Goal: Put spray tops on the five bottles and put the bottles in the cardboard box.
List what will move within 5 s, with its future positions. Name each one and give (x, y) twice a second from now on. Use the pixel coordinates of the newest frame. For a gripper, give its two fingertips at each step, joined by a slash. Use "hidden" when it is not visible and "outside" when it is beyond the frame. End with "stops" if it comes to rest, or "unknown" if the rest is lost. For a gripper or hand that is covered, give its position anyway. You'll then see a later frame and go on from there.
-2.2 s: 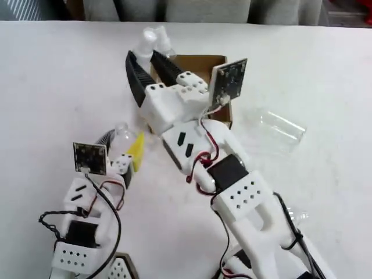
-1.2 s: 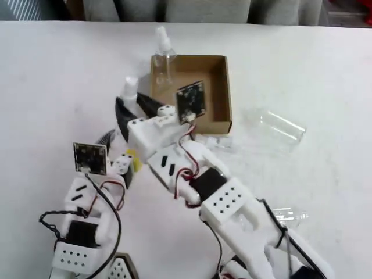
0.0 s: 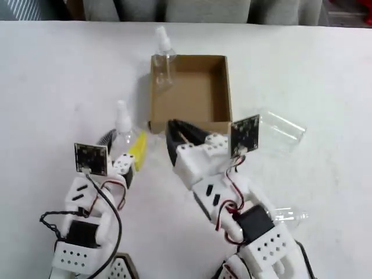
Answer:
clear plastic bottle: (126, 145) (122, 139) (120, 133) (121, 134) (121, 134) (124, 134) (132, 132) (140, 130) (147, 114) (155, 88) (167, 89)
white spray top: (123, 117) (111, 113) (102, 109) (104, 109) (104, 110) (108, 112) (118, 112) (127, 113) (138, 93) (150, 58) (166, 62)
left gripper: (116, 128)/(144, 130) (106, 124)/(137, 121) (99, 121)/(131, 114) (102, 121)/(134, 115) (101, 121)/(134, 115) (104, 120)/(138, 116) (112, 117)/(146, 117) (119, 114)/(155, 117) (129, 95)/(164, 100) (142, 66)/(174, 70) (156, 69)/(186, 70)
right gripper: (169, 120)/(174, 119) (146, 156)/(150, 153) (127, 183)/(130, 179) (128, 176)/(131, 170) (128, 168)/(132, 163) (136, 164)/(140, 160) (161, 158)/(165, 155) (185, 152)/(190, 150) (201, 150)/(206, 149) (210, 148)/(216, 148) (210, 148)/(216, 148)

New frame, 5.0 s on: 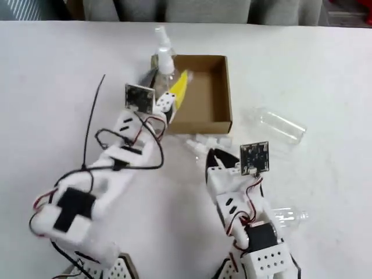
left gripper: (156, 69)/(186, 70) (155, 70)/(183, 71) (154, 70)/(181, 71) (155, 69)/(182, 71) (156, 68)/(181, 71) (155, 68)/(181, 71) (155, 68)/(180, 71) (155, 68)/(181, 72) (152, 71)/(184, 79) (149, 74)/(191, 88) (140, 78)/(185, 91)

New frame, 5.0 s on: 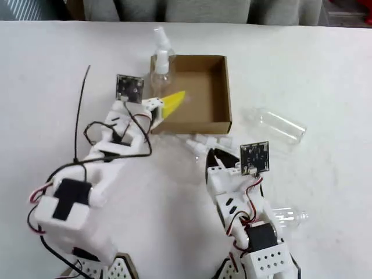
clear plastic bottle: (176, 153) (176, 153) (176, 153) (176, 153) (176, 153) (176, 153) (176, 153) (176, 153) (176, 154) (176, 157) (172, 164)
left gripper: (140, 78)/(185, 91) (118, 88)/(148, 95) (110, 100)/(131, 104) (134, 118)/(152, 127) (166, 135)/(174, 152) (176, 146)/(177, 167) (181, 145)/(181, 171) (186, 143)/(186, 175) (188, 145)/(187, 183) (186, 151)/(182, 192) (179, 158)/(179, 191)
right gripper: (210, 148)/(216, 148) (210, 148)/(216, 148) (212, 148)/(217, 148) (226, 143)/(231, 143) (244, 136)/(248, 137) (244, 137)/(248, 137) (246, 137)/(251, 138) (249, 138)/(255, 139) (257, 138)/(263, 140) (270, 138)/(274, 140) (269, 138)/(273, 139)

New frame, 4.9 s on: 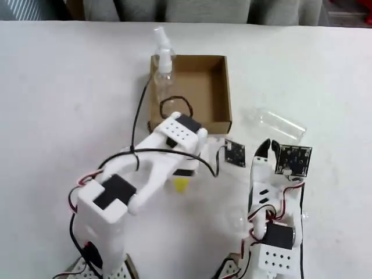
clear plastic bottle: (176, 163) (154, 167) (120, 166) (94, 166) (86, 161) (81, 160) (79, 161) stops
left gripper: (184, 156)/(181, 192) (157, 161)/(168, 183) (123, 153)/(140, 168) (94, 151)/(115, 161) (79, 147)/(107, 150) (68, 142)/(109, 139) (63, 138)/(102, 136) (64, 140)/(101, 142) (67, 142)/(100, 146) (71, 142)/(98, 147) (73, 141)/(99, 147)

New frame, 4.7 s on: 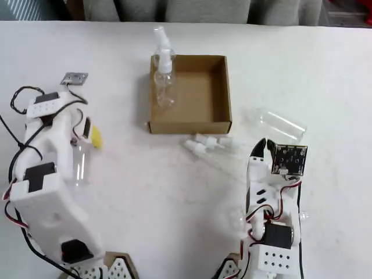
clear plastic bottle: (80, 161) (78, 160) (91, 143) (95, 123) (91, 119) (100, 130) (107, 139) (110, 145) (112, 151) stops
left gripper: (73, 142)/(98, 148) (74, 140)/(99, 147) (82, 114)/(107, 115) (77, 92)/(104, 91) (75, 94)/(105, 92) (89, 108)/(120, 108) (97, 120)/(126, 121) (101, 127)/(128, 131) (102, 134)/(128, 138) (101, 137)/(127, 141) (101, 137)/(127, 141)
right gripper: (264, 138)/(269, 139) (264, 138)/(269, 139) (264, 138)/(269, 139) (260, 137)/(264, 139) (254, 139)/(258, 140) (253, 139)/(256, 140) (238, 158)/(244, 155) (217, 162)/(224, 156) (202, 158)/(209, 149) (195, 155)/(202, 144) (196, 154)/(202, 144)

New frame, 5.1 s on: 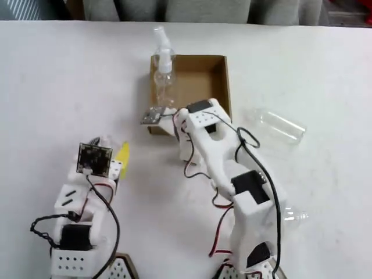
clear plastic bottle: (110, 152) (110, 152) (110, 152) (124, 155) (146, 161) (153, 160) stops
white spray top: hidden hidden hidden (148, 70) (155, 68) (168, 63) (154, 71) (153, 77) (148, 87) (145, 100) (151, 104)
left gripper: (101, 137)/(127, 141) (101, 137)/(127, 141) (101, 137)/(127, 141) (116, 138)/(142, 146) (141, 143)/(166, 154) (148, 142)/(175, 151) (147, 142)/(175, 151) (147, 143)/(175, 152) stops
right gripper: (196, 154)/(202, 145) (196, 153)/(202, 145) (185, 100)/(195, 90) (148, 81)/(167, 73) (140, 68)/(163, 62) (154, 60)/(177, 57) (139, 67)/(162, 61) (139, 73)/(160, 67) (134, 84)/(155, 77) (131, 100)/(150, 91) (139, 104)/(158, 97)

